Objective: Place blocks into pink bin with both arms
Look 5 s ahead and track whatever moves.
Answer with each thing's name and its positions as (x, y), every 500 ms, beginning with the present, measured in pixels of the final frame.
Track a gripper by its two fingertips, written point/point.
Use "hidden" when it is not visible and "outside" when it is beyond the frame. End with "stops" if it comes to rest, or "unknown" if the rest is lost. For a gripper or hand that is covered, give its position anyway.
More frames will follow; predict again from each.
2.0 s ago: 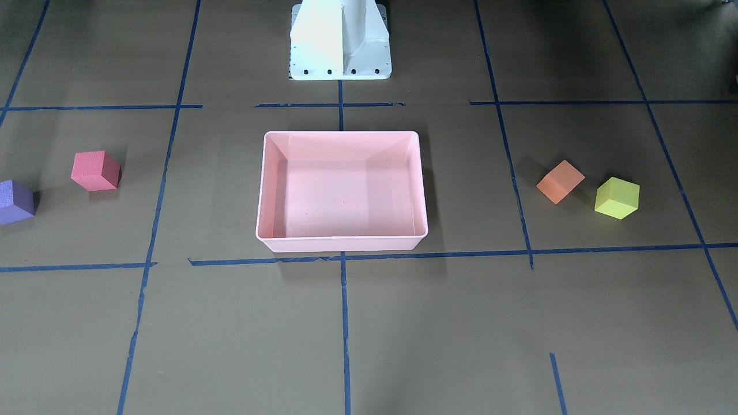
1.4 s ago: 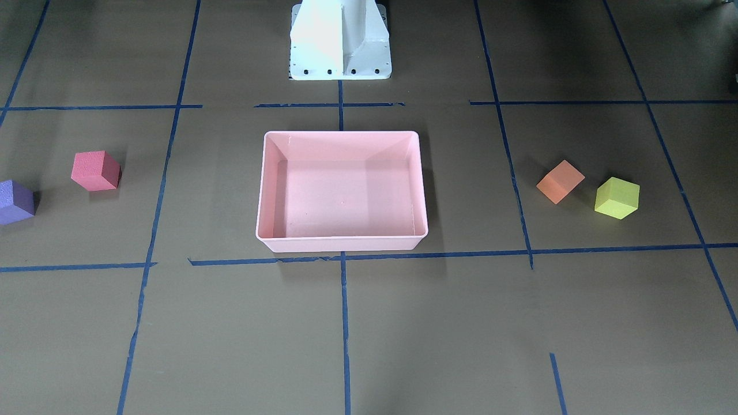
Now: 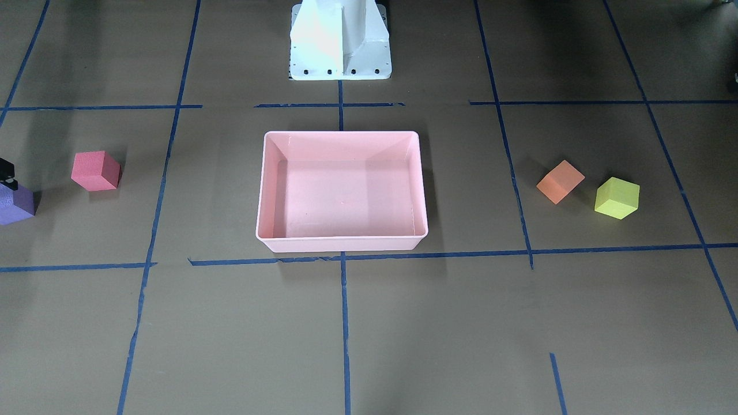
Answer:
purple block: (13, 202) (10, 205) (45, 197) (101, 183) (157, 168) (235, 179) (315, 191) (349, 196) stops
robot's left gripper: outside/(727, 91) outside/(727, 91) outside/(727, 91) outside/(727, 91) outside/(729, 100) outside/(732, 114) (737, 144)/(692, 130) (690, 168)/(648, 154) (659, 185)/(620, 175) (641, 194)/(602, 185) (632, 202)/(595, 193)
robot's right gripper: (12, 188)/outside (21, 200)/outside (26, 204)/outside (58, 187)/(25, 193) (174, 168)/(143, 169) (295, 158)/(266, 155) (349, 165)/(318, 159) (352, 163)/(309, 156) (333, 160)/(289, 154) (326, 160)/(283, 153) (323, 161)/(280, 155)

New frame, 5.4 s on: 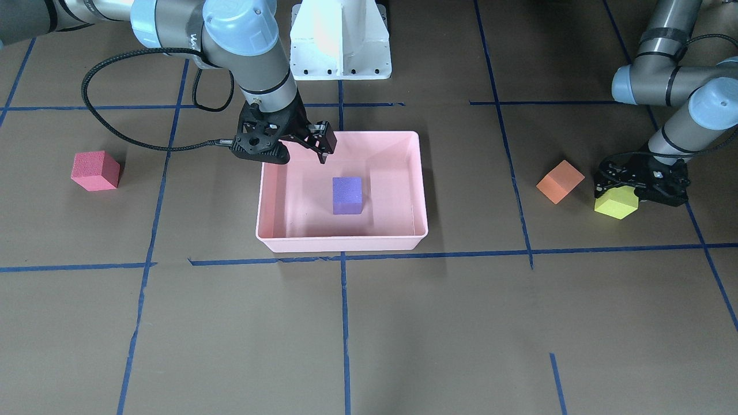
red-pink block: (96, 171) (96, 171) (96, 171) (96, 171) (96, 171) (96, 171) (96, 171) (96, 171) (96, 171) (99, 172) (126, 174)
yellow block: (617, 197) (623, 218) (586, 213) (525, 194) (464, 175) (397, 155) (389, 159) (386, 164) stops
robot's left gripper: (620, 206)/(594, 199) (619, 220)/(595, 213) (627, 235)/(599, 228) (570, 211)/(541, 207) (470, 181)/(442, 179) (402, 159)/(374, 159) (401, 154)/(358, 154) (400, 153)/(357, 153) (401, 154)/(358, 153) (403, 154)/(360, 153) (411, 154)/(368, 152)
robot's right gripper: (322, 161)/(279, 154) (320, 161)/(277, 155) (292, 156)/(247, 154) (229, 151)/(182, 156) (154, 153)/(103, 162) (108, 148)/(58, 160) (94, 148)/(46, 156) (100, 161)/(54, 168) (108, 164)/(64, 170) (114, 166)/(80, 171) (134, 169)/(106, 174)

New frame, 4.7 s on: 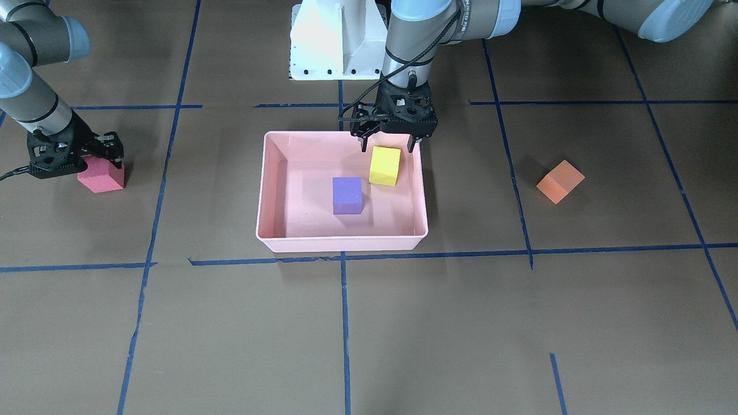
red-pink block: (101, 173) (148, 176) (194, 175) (236, 165) (282, 174) (317, 181) stops
orange block: (560, 181) (560, 181) (560, 181) (560, 181) (560, 181) (560, 181) (560, 181) (560, 181) (560, 181) (558, 183) (514, 173)
robot's left gripper: (404, 154)/(362, 153) (427, 152)/(384, 146) (478, 162)/(437, 150) (547, 172)/(505, 155) (573, 175)/(534, 154) (577, 196)/(543, 172) (573, 191)/(541, 167) (574, 190)/(542, 167) (574, 194)/(543, 171) (563, 193)/(543, 178) (553, 195)/(531, 182)
robot's right gripper: (118, 167)/(91, 172) (156, 171)/(128, 176) (219, 169)/(190, 170) (292, 160)/(263, 158) (332, 162)/(290, 156) (329, 161)/(287, 155) (324, 162)/(282, 157) (321, 164)/(279, 158) (318, 164)/(277, 158) (316, 162)/(274, 156) (313, 157)/(271, 152)

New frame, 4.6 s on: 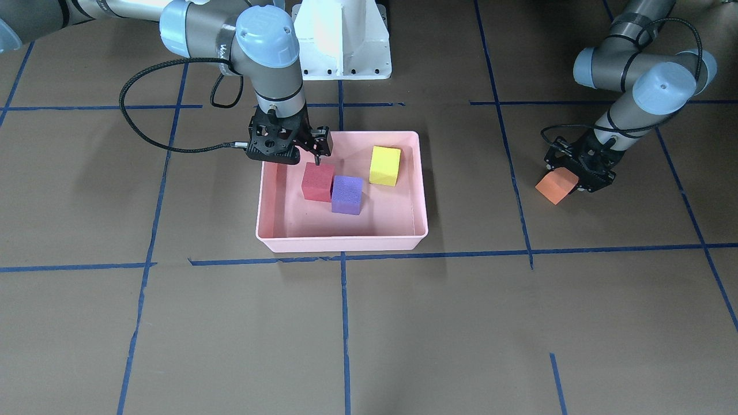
orange block: (558, 183) (507, 171) (455, 159) (409, 165) (383, 202) (381, 214) stops
robot's left gripper: (563, 193)/(542, 179) (549, 194)/(527, 182) (491, 170)/(465, 163) (417, 150)/(389, 148) (435, 150)/(389, 146) (517, 160)/(472, 147) (653, 169)/(605, 149) outside/(715, 137) outside outside outside
robot's right gripper: (316, 161)/(274, 155) (313, 157)/(270, 152) (303, 159)/(259, 155) (298, 160)/(255, 157) (295, 158)/(252, 156) (255, 158)/(208, 160) (118, 158)/(65, 167) outside outside outside outside

